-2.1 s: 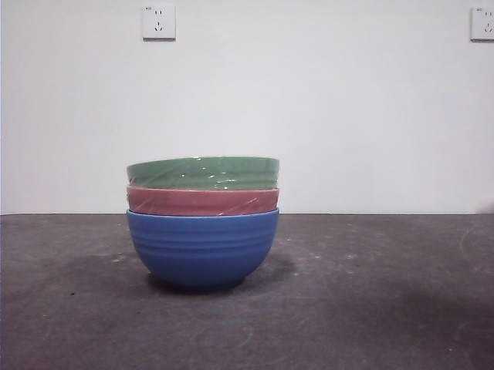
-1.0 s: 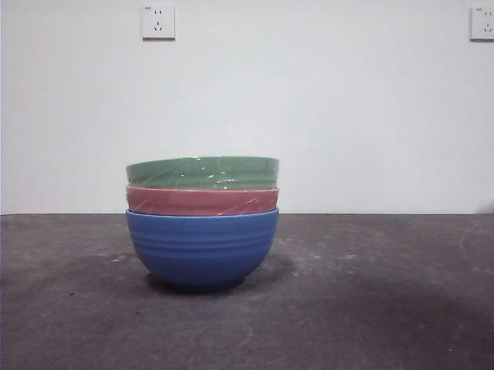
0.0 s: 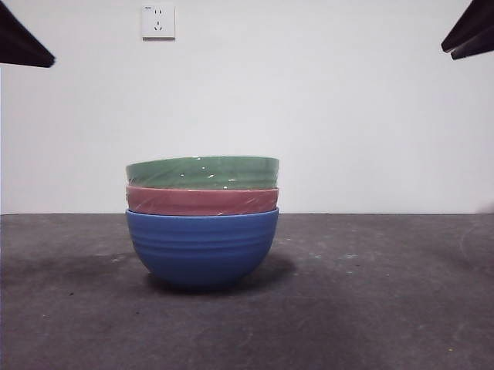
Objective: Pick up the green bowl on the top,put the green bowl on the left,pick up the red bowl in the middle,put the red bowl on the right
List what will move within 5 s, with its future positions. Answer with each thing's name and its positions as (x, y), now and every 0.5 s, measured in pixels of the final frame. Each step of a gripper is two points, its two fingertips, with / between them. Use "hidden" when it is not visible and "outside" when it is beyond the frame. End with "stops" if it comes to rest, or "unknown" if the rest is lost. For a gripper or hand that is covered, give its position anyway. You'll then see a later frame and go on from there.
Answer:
green bowl: (202, 197) (202, 197) (202, 197) (202, 197) (197, 193) (155, 134) (71, 90) (32, 234) (35, 273) (27, 277) (27, 277)
left gripper: (54, 59)/(52, 65) (110, 34)/(89, 74) (182, 56)/(154, 90) (230, 152)/(204, 159) (228, 163)/(211, 163) (218, 160)/(210, 156) outside (75, 202)/(65, 197) (110, 199)/(86, 200) (157, 23)/(100, 51) outside
right gripper: (443, 49)/(452, 56) (432, 42)/(466, 72) (432, 43)/(467, 74) (434, 45)/(468, 76) (435, 48)/(470, 78) (435, 49)/(470, 79) (435, 49)/(470, 79) (435, 49)/(470, 80) (419, 44)/(452, 76) (350, 28)/(381, 64) (207, 77)/(238, 101)

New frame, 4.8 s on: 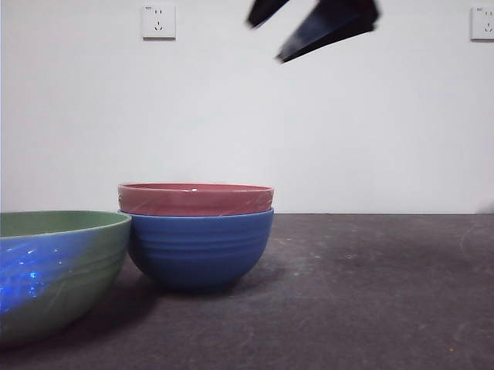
red bowl: (196, 225) (196, 225) (196, 225) (199, 221) (287, 142) (375, 138) (380, 245) (376, 256) stops
blue bowl: (196, 249) (196, 249) (196, 249) (199, 246) (204, 247) stops
right gripper: (251, 25)/(280, 59) (135, 165)/(168, 171) (145, 218)/(173, 209) (150, 205)/(163, 201) (236, 126)/(244, 122) (317, 122)/(325, 117) (312, 220)/(325, 214) (329, 80)/(359, 85) (446, 24)/(472, 38) (478, 41)/(492, 61) (483, 51)/(492, 74)

